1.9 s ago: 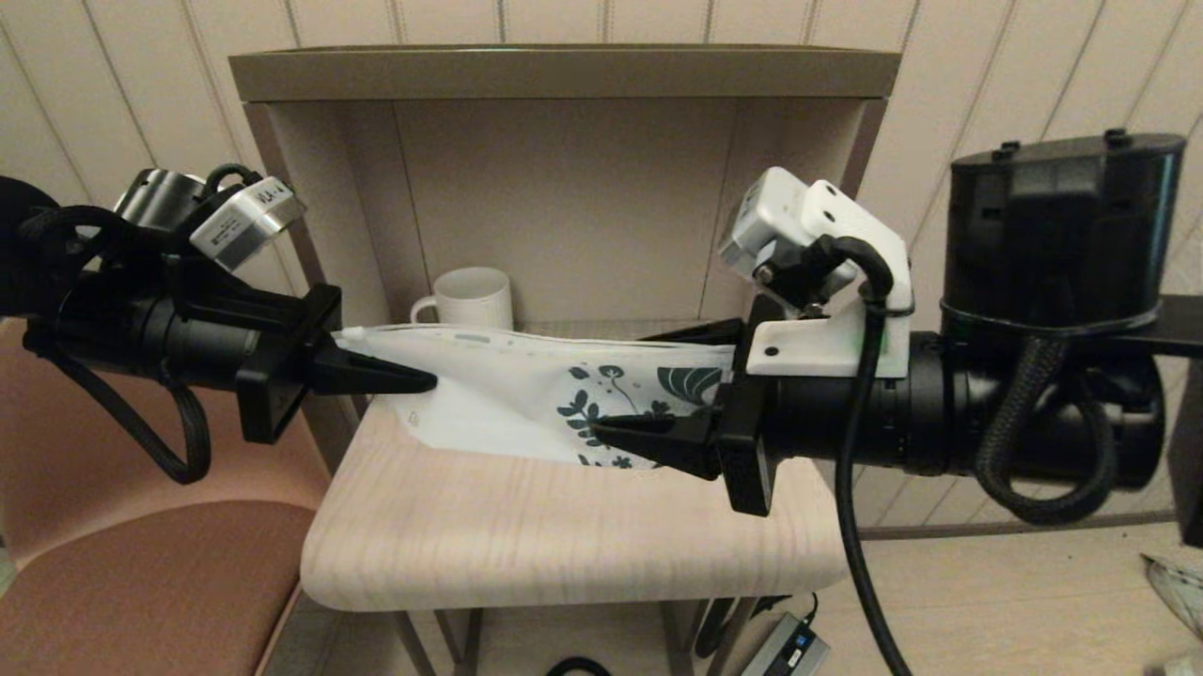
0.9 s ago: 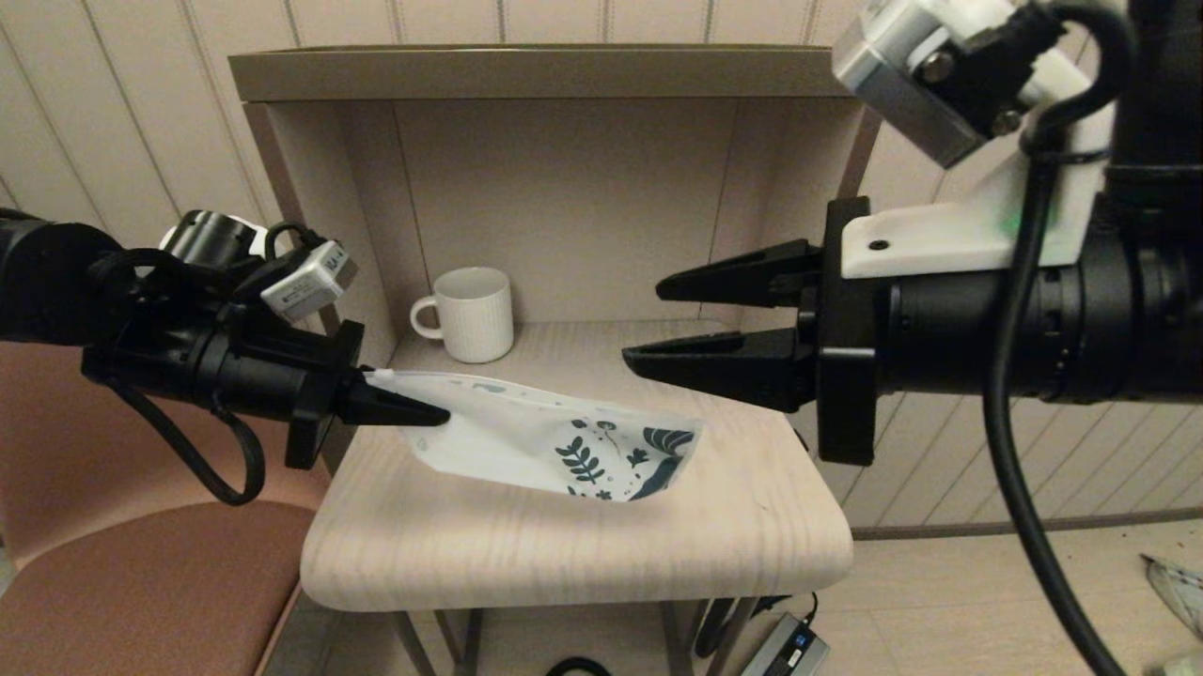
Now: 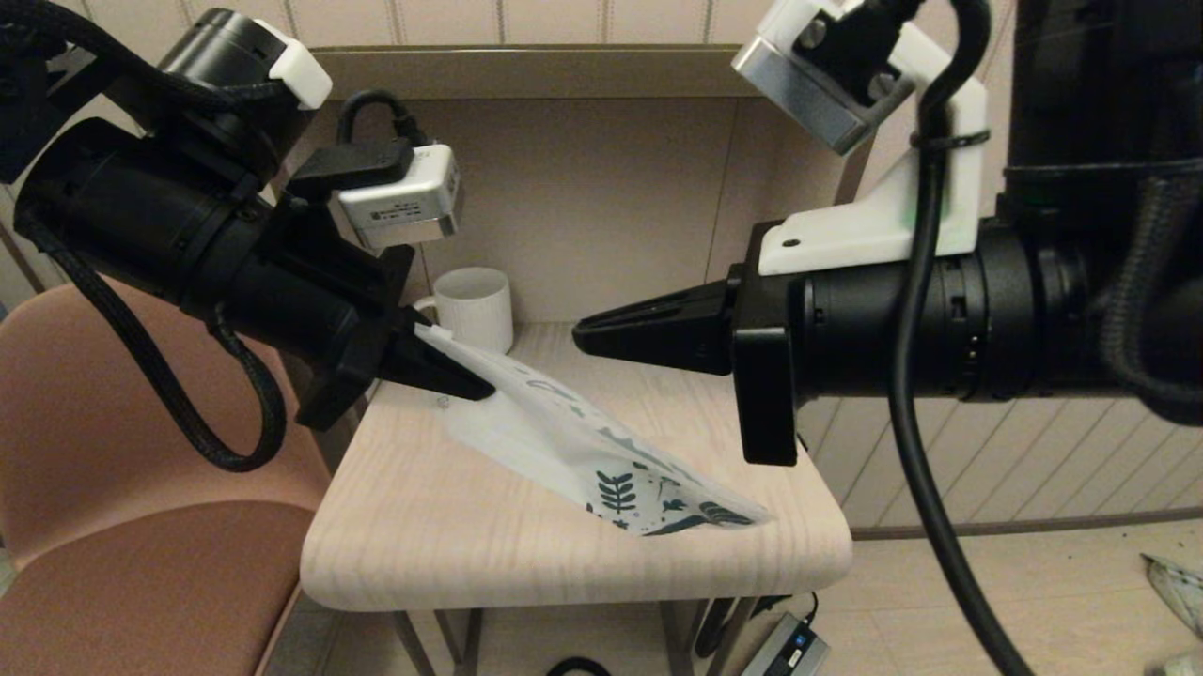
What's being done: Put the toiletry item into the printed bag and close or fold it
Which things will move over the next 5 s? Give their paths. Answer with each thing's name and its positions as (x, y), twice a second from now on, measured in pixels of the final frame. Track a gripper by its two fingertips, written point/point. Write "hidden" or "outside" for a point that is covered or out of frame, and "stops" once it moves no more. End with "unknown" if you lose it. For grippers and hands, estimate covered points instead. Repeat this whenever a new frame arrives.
white zip bag with leaf print: (577, 445) (651, 426) (667, 424) (668, 424) (675, 425) (687, 430) (697, 437) stops
robot's left gripper: (492, 381)/(492, 384) (581, 362)/(582, 364) (591, 374)/(592, 376) (592, 373)/(593, 375) (594, 371)/(596, 373) (607, 377)/(608, 380) (621, 387)/(622, 389) stops
robot's right gripper: (570, 347)/(573, 344) (581, 347)/(583, 343) (620, 348)/(641, 304) (584, 428)/(616, 331) (566, 429)/(605, 328) (548, 427)/(592, 325) (553, 413)/(599, 313) (563, 402)/(608, 306) (564, 406)/(608, 308) (574, 390)/(602, 326) (589, 354)/(592, 350)

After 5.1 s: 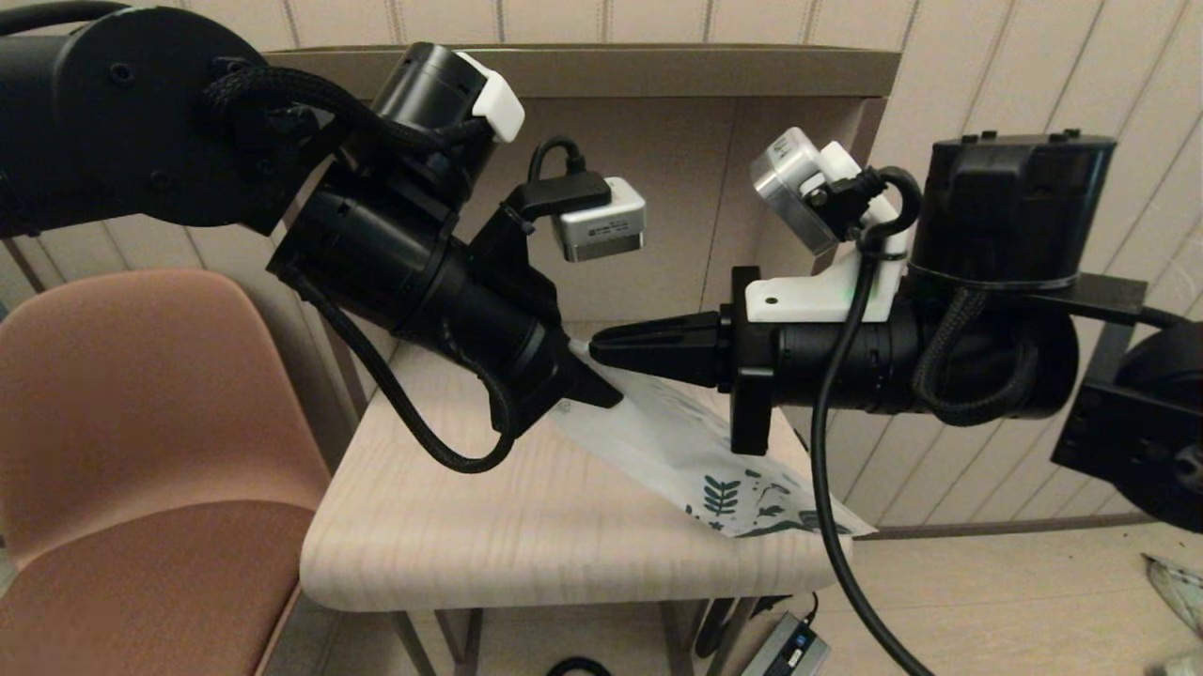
white zip bag with leaf print: (697, 447) (668, 452) (652, 451) (651, 445) (651, 440) (644, 431) (633, 421) (612, 385) (600, 376) (605, 381) (630, 404)
robot's left gripper: (621, 390)/(622, 393) (618, 384)/(619, 386) (611, 378)/(612, 380) (613, 376)/(614, 378) (600, 365)/(601, 367) (599, 368)/(600, 370) (584, 355)/(585, 357) (552, 328)/(553, 330) (537, 319)/(538, 321) (539, 325)/(540, 327) (566, 345)/(567, 347)
robot's right gripper: (589, 356)/(591, 351) (589, 360)/(591, 355) (587, 362)/(589, 357) (587, 362)/(589, 358) (588, 367)/(590, 362) (588, 369)/(590, 364) (592, 367)/(594, 363) (595, 368)/(596, 365) (594, 370)/(595, 366) (598, 397)/(618, 340) (581, 382)/(622, 297)

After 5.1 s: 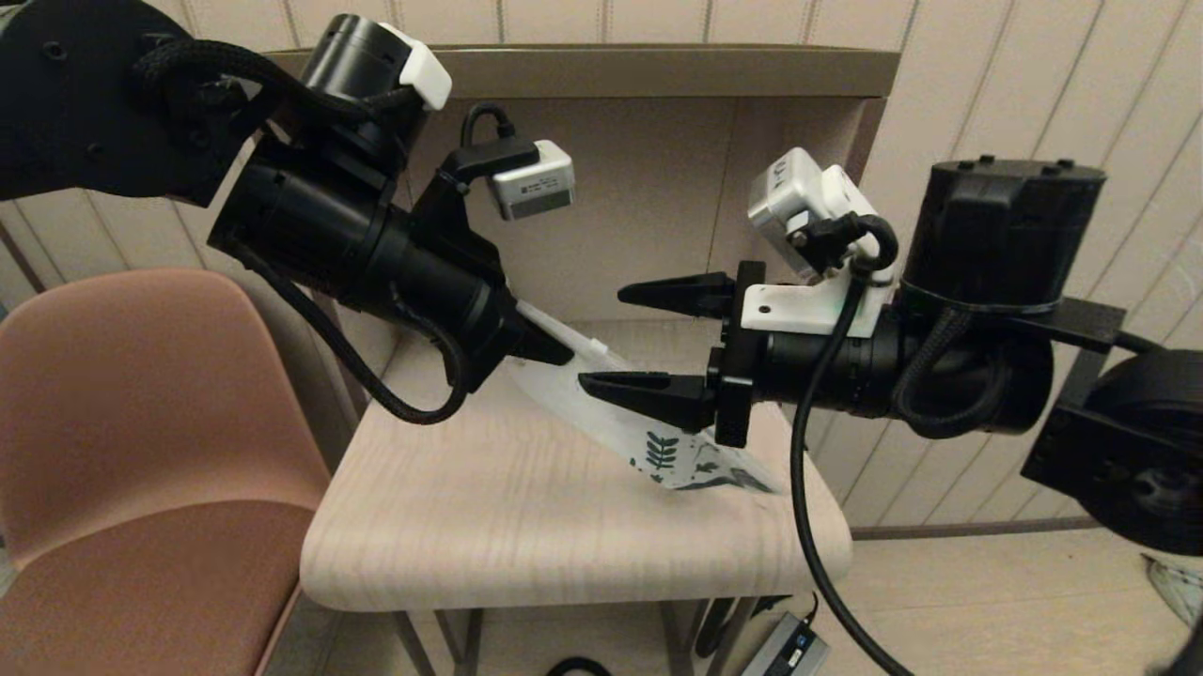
white zip bag with leaf print: (633, 407) (632, 409) (629, 409) (612, 396) (595, 383) (567, 362) (520, 334) (467, 312) (454, 301) (473, 301) (520, 339)
robot's left gripper: (568, 347)/(569, 348) (570, 351)/(571, 352) (571, 353)/(572, 355) (574, 351)/(575, 353) (543, 330)/(544, 332) (510, 309)/(511, 311) (454, 282)/(455, 284) (387, 247)/(389, 248) (371, 244)/(372, 245) (379, 250)/(381, 251) (451, 306)/(452, 306)
robot's right gripper: (578, 386)/(620, 300) (571, 395)/(614, 308) (593, 356)/(596, 348) (591, 361)/(594, 355) (590, 364)/(593, 358) (591, 363)/(594, 357) (591, 364)/(594, 358) (592, 364)/(595, 358) (588, 387)/(601, 359) (582, 400)/(617, 328) (647, 318)/(693, 255)

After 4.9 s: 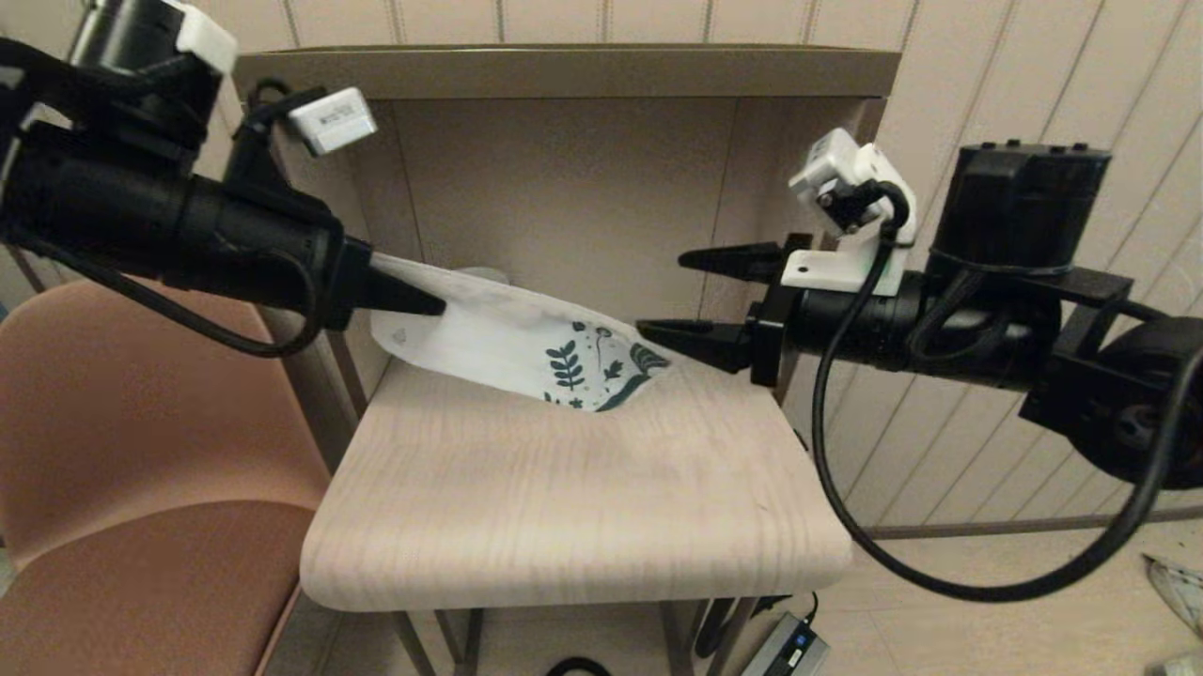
white zip bag with leaf print: (517, 338) (539, 347) (562, 357) (566, 359) (570, 361) (568, 374) (566, 385) stops
robot's left gripper: (439, 299)/(440, 300) (504, 328)/(506, 328) (507, 336)/(509, 336) (508, 340)/(510, 341) (515, 346)/(516, 346) (511, 352)/(517, 353) (489, 343)/(530, 358) (396, 256)/(441, 266) (258, 269)/(260, 270) outside outside
robot's right gripper: (637, 332)/(682, 265) (667, 297)/(718, 239) (655, 321)/(704, 265) (649, 331)/(697, 276) (648, 331)/(696, 276) (647, 332)/(696, 276) (647, 332)/(695, 276) (654, 321)/(696, 274) (750, 283)/(754, 280) (1041, 316)/(1045, 314) outside

